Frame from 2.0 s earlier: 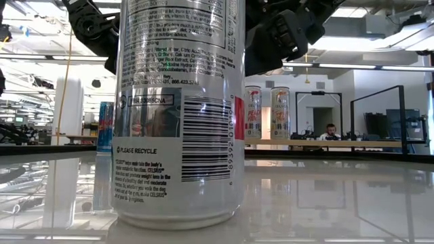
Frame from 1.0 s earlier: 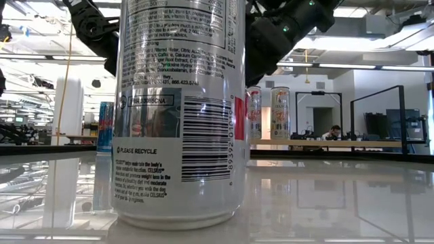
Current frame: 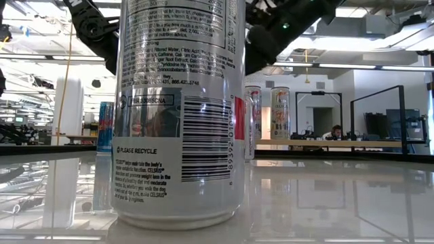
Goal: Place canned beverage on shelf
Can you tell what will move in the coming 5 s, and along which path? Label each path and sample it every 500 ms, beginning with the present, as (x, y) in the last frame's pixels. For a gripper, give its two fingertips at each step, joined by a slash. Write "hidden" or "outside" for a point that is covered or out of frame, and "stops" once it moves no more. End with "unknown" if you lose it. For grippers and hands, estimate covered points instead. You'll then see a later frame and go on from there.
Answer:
robot's left gripper: (217, 116)/(215, 111) (217, 116)/(215, 111) (217, 116)/(215, 112) (217, 116)/(215, 112) (219, 117)/(225, 112) (224, 120)/(235, 116) (226, 115)/(239, 110) (227, 121)/(236, 119) (224, 126)/(232, 126) (224, 129)/(226, 129) (224, 128)/(225, 128)
robot's right gripper: (228, 80)/(230, 80) (234, 88)/(231, 92) (237, 91)/(232, 96) (236, 98)/(234, 104) (226, 97)/(236, 105) (224, 95)/(235, 102) (224, 89)/(233, 96) (256, 98)/(260, 99) (255, 114)/(255, 114) (257, 117)/(257, 117) (262, 113)/(262, 114)

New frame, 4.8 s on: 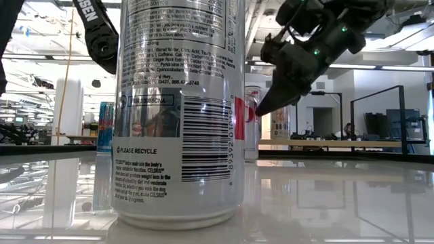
robot's left gripper: (226, 127)/(226, 127) (222, 132)/(222, 132) (217, 130)/(217, 130) (218, 125)/(218, 125) stops
robot's right gripper: (257, 113)/(257, 113) (260, 95)/(260, 96) (248, 84)/(248, 85) (243, 80)/(243, 83) (243, 81)/(244, 87) (244, 82)/(244, 88) (243, 83)/(245, 89) (235, 99)/(239, 103) (237, 74)/(241, 81) (237, 83)/(240, 90) (240, 90)/(243, 95)

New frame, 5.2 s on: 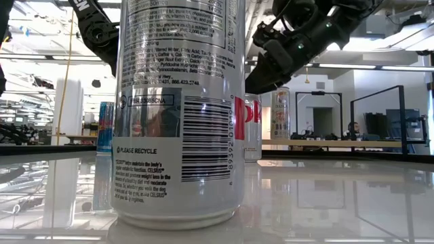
silver Diet Coke can: (243, 127) (243, 127) (245, 127) (267, 117) (301, 99) (315, 110) (316, 115) stops
robot's right gripper: (240, 91)/(244, 96) (239, 91)/(242, 97) (237, 105)/(240, 109) (255, 84)/(255, 89) (294, 75)/(292, 78) (308, 91)/(309, 92) (310, 94)/(314, 95) (307, 86)/(311, 87) (316, 73)/(314, 79) (318, 101)/(318, 101) (314, 116)/(314, 116)

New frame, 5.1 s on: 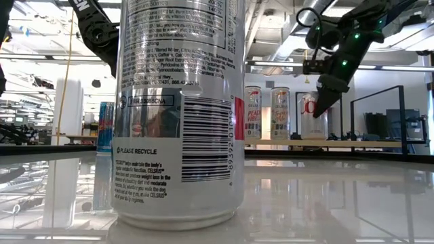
robot's left gripper: (217, 126)/(218, 126) (217, 126)/(217, 126) (217, 126)/(217, 126) (217, 126)/(217, 126) (217, 126)/(217, 126) (217, 126)/(218, 126) (186, 81)/(186, 81) (143, 49)/(145, 49) (132, 73)/(141, 71) (120, 95)/(134, 97) (110, 105)/(123, 109)
robot's right gripper: (315, 117)/(315, 116) (313, 116)/(313, 115) (315, 115)/(315, 115) (314, 113)/(314, 113) (315, 113)/(315, 113) (310, 112)/(311, 112) (294, 78)/(294, 79) (287, 46)/(286, 46) (293, 60)/(293, 60) (291, 65)/(290, 65) (291, 65)/(291, 65)

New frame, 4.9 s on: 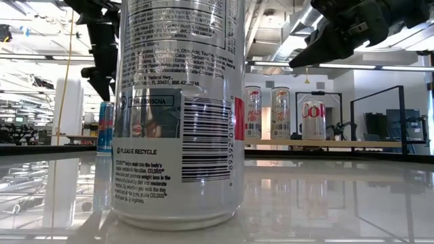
robot's left gripper: (111, 103)/(123, 107) (110, 112)/(122, 116) (116, 114)/(123, 115) (149, 95)/(153, 89) (173, 46)/(174, 35) (174, 46)/(175, 37) (176, 44)/(176, 35) (176, 45)/(176, 35) (176, 45)/(176, 35) (176, 45)/(176, 35) (176, 27)/(177, 13)
robot's right gripper: (291, 65)/(291, 65) (291, 65)/(291, 66) (289, 68)/(288, 68) (268, 55)/(268, 55) (232, 37)/(229, 41) (193, 38)/(193, 50) (167, 49)/(173, 60) (171, 57)/(176, 66) (172, 59)/(176, 65) (173, 60)/(177, 66) (186, 53)/(188, 58)

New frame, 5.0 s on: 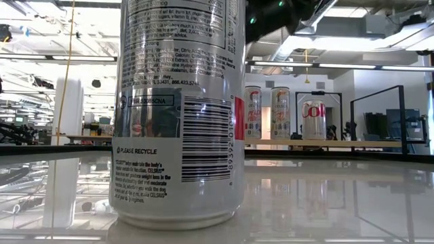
blue and silver Red Bull can: hidden (265, 43) (304, 89) (301, 99) (299, 109) (302, 113) (307, 113) stops
robot's left gripper: (176, 27)/(177, 13) (151, 31)/(156, 22) (158, 29)/(163, 17) (158, 30)/(162, 18) (158, 30)/(162, 18) (157, 31)/(162, 19) (157, 31)/(161, 20) (158, 40)/(164, 32) (154, 81)/(161, 77) stops
robot's right gripper: (186, 53)/(188, 58) (262, 40)/(261, 48) (295, 89)/(301, 92) (290, 109)/(297, 110) (289, 114)/(296, 114) (288, 115)/(297, 115) (289, 102)/(298, 104) (288, 76)/(298, 81) (294, 77)/(308, 81) (289, 89)/(304, 89) (292, 84)/(307, 85)

